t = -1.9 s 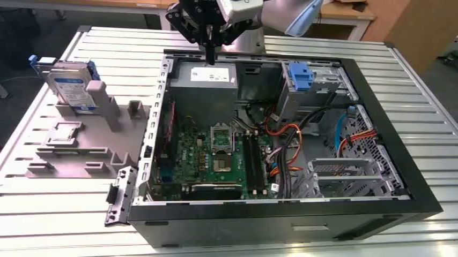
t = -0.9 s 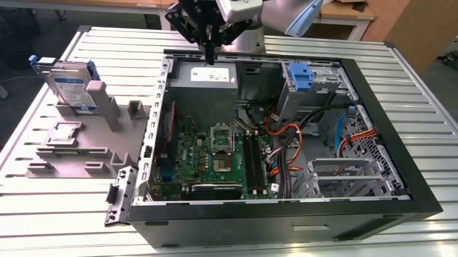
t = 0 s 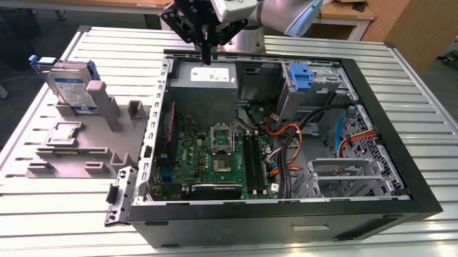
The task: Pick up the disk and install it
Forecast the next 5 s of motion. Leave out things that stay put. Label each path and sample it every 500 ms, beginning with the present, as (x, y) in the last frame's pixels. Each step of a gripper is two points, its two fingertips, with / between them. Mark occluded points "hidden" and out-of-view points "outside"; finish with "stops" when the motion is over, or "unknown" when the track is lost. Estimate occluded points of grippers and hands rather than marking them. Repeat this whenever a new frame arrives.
gripper: (208, 63)/(208, 63) (207, 63)/(207, 63) (203, 63)/(203, 63) (200, 63)/(200, 63) (200, 63)/(199, 63) (196, 63)/(195, 63) (194, 63)/(194, 63) (192, 63)/(192, 63) (191, 63)/(191, 63) stops

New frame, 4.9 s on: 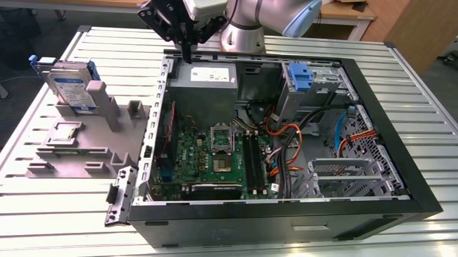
gripper: (190, 62)/(190, 62) (185, 58)/(185, 58) (173, 57)/(173, 57) (162, 56)/(162, 56) (151, 55)/(151, 55) (145, 55)/(145, 55) (145, 55)/(145, 55) (144, 55)/(144, 55) (142, 55)/(142, 55) stops

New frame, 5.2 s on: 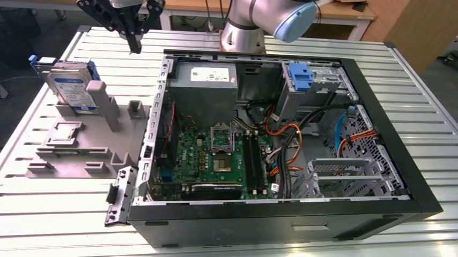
gripper: (139, 53)/(139, 53) (135, 52)/(135, 52) (135, 52)/(135, 52) (135, 52)/(135, 52) (134, 51)/(134, 51) (129, 51)/(129, 51) (124, 50)/(124, 50) (119, 48)/(119, 48) (110, 47)/(110, 47) (102, 47)/(102, 47) (93, 47)/(93, 47)

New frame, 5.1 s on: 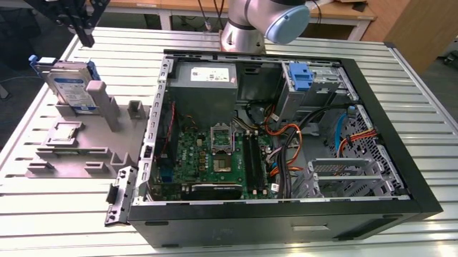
gripper: (91, 47)/(91, 47) (79, 48)/(79, 48) (67, 48)/(67, 48) (56, 49)/(56, 49) (45, 50)/(45, 50) (40, 49)/(40, 49) stops

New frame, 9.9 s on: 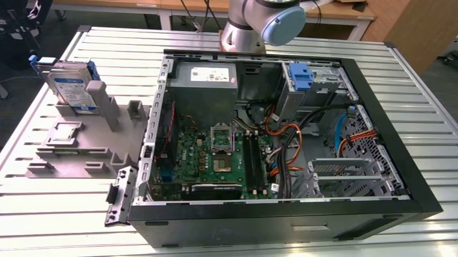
gripper: (36, 51)/(36, 51) (36, 51)/(36, 51) (36, 51)/(36, 52) (36, 51)/(36, 52) (36, 51)/(36, 52) (36, 52)/(36, 52) (36, 52)/(36, 52) (39, 54)/(38, 54) (41, 55)/(41, 55) (43, 56)/(43, 56) (45, 56)/(42, 58)

